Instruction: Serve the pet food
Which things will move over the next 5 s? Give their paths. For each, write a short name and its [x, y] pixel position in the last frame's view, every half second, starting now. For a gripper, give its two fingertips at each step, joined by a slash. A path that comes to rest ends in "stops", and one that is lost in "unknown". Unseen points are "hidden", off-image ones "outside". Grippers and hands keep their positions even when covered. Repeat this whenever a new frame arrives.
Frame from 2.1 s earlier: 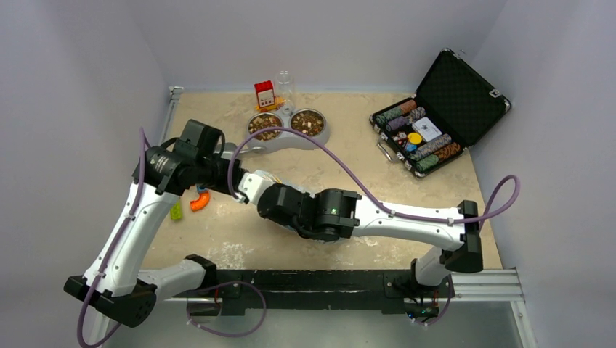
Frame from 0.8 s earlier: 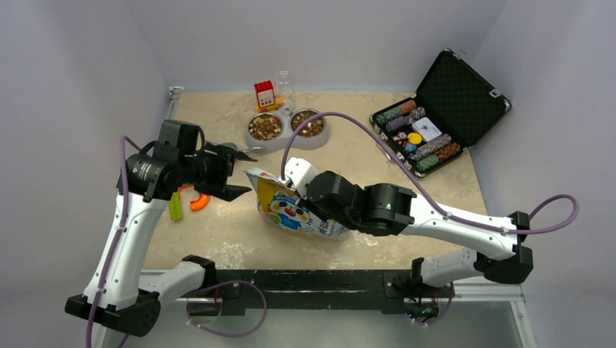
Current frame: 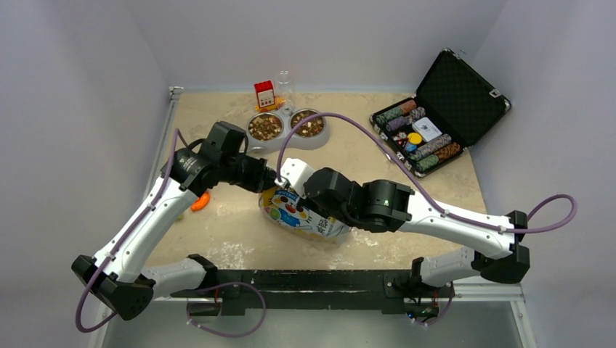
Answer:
printed pet food bag: [302, 210] [302, 210] [301, 210] [294, 207] [287, 206] [284, 209] [283, 214] [284, 214] [284, 211] [288, 201] [300, 186]
robot's left gripper: [284, 179]/[284, 179] [278, 180]/[278, 180] [275, 179]/[275, 179] [271, 179]/[271, 179] [255, 177]/[255, 177] [251, 190]/[254, 162] [251, 209]/[255, 186] [258, 206]/[259, 198] [259, 198]/[259, 198] [269, 174]/[269, 174] [288, 149]/[288, 149]
robot's right gripper: [312, 193]/[312, 193] [322, 197]/[322, 197] [338, 201]/[339, 201] [355, 202]/[355, 202] [343, 191]/[358, 171] [300, 195]/[312, 173] [294, 217]/[303, 192] [281, 231]/[286, 210] [271, 206]/[273, 200] [284, 180]/[285, 180] [302, 161]/[302, 160]

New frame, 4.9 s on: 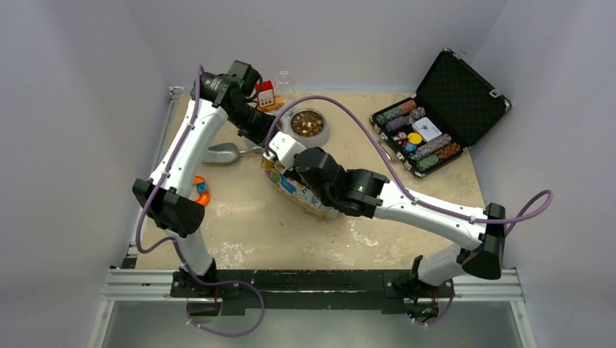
printed pet food bag: [301, 186] [292, 188] [288, 188] [285, 187] [283, 187] [278, 190] [276, 195] [274, 197] [272, 198] [274, 198] [277, 195]
robot's left gripper: [289, 148]/[289, 148] [266, 169]/[266, 169] [259, 168]/[259, 168] [259, 170]/[259, 170] [259, 168]/[259, 168] [234, 170]/[242, 146] [232, 176]/[239, 156] [233, 186]/[236, 178] [230, 190]/[230, 190] [231, 189]/[231, 189] [227, 188]/[229, 181]
robot's right gripper: [302, 159]/[302, 159] [285, 177]/[285, 177] [280, 183]/[280, 183] [299, 197]/[299, 197] [325, 208]/[326, 207] [319, 221]/[327, 209] [320, 220]/[329, 205] [313, 220]/[323, 205] [299, 223]/[308, 207] [277, 233]/[284, 218] [295, 221]/[296, 220]

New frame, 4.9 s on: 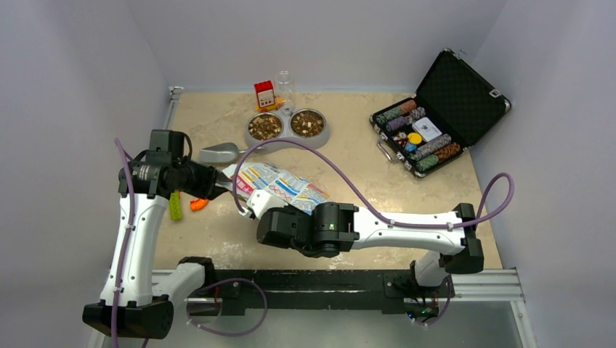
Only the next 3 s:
printed pet food bag: [277, 195] [260, 208] [250, 217] [275, 202] stops
robot's left gripper: [227, 188]/[230, 181] [218, 177]/[218, 177] [218, 148]/[218, 148] [238, 153]/[239, 151] [226, 152]/[238, 125] [213, 164]/[226, 137] [139, 91]/[149, 65]
robot's right gripper: [294, 221]/[295, 220] [288, 219]/[288, 219] [271, 206]/[272, 206] [296, 195]/[296, 195] [285, 204]/[294, 189] [283, 192]/[294, 175] [477, 83]/[514, 83]

